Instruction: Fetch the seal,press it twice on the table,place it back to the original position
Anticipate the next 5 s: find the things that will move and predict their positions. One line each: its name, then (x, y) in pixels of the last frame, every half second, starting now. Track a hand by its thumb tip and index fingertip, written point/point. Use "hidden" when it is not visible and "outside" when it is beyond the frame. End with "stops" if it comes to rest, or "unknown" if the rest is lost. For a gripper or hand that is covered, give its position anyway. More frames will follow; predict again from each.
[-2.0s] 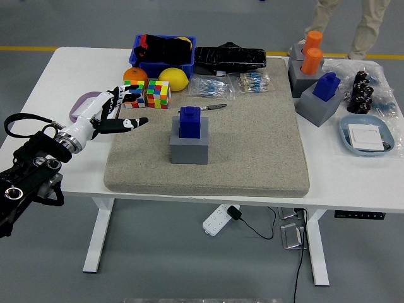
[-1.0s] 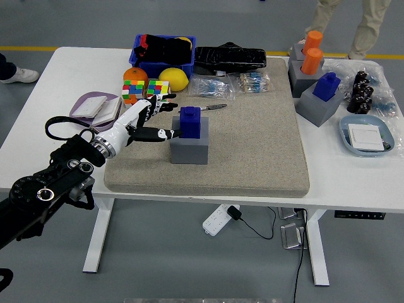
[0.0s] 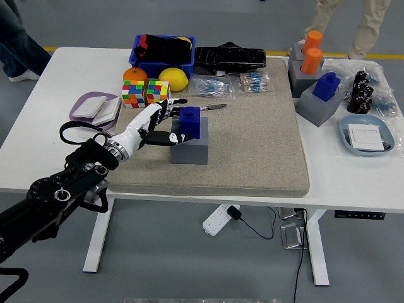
blue square seal: (190, 123) (190, 123) (190, 123) (190, 123) (190, 123) (187, 120) (186, 111) (160, 105) (135, 115) (130, 126) (131, 136)
black and white robot hand: (193, 137)/(187, 101) (193, 139)/(189, 104) (193, 137)/(190, 104) (191, 134)/(191, 105) (193, 133)/(189, 107) (191, 127)/(184, 103) (191, 117)/(181, 93) (165, 112)/(155, 87) (141, 120)/(128, 98) (136, 131)/(123, 110) (137, 141)/(124, 120)

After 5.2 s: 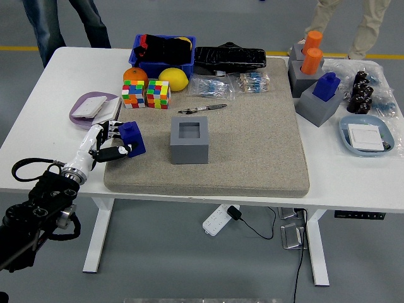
blue square seal: (132, 140) (131, 141) (133, 124) (153, 102) (182, 109) (187, 115) (188, 119) (189, 120) (190, 121) (190, 121) (186, 120)
black and white robot hand: (137, 145)/(125, 124) (138, 146)/(124, 127) (139, 131)/(125, 110) (158, 110)/(146, 86) (186, 117)/(176, 90) (191, 124)/(184, 97) (191, 127)/(185, 101) (193, 129)/(186, 103) (195, 130)/(187, 105) (194, 130)/(188, 105) (189, 128)/(185, 103)

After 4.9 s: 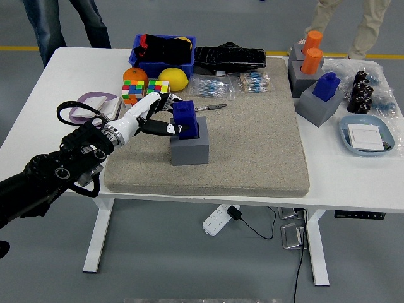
black and white robot hand: (188, 128)/(184, 102) (191, 130)/(186, 104) (191, 132)/(187, 107) (191, 133)/(186, 108) (191, 134)/(187, 107) (191, 134)/(189, 101) (184, 118)/(177, 91) (155, 91)/(142, 71) (105, 73)/(91, 57) (87, 69)/(71, 54) (79, 66)/(62, 52)

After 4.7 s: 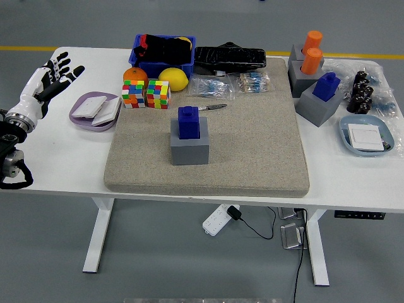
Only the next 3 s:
black and white robot hand: (84, 68)/(68, 54) (76, 65)/(59, 51) (72, 64)/(56, 50) (70, 62)/(53, 49) (72, 61)/(56, 48) stops

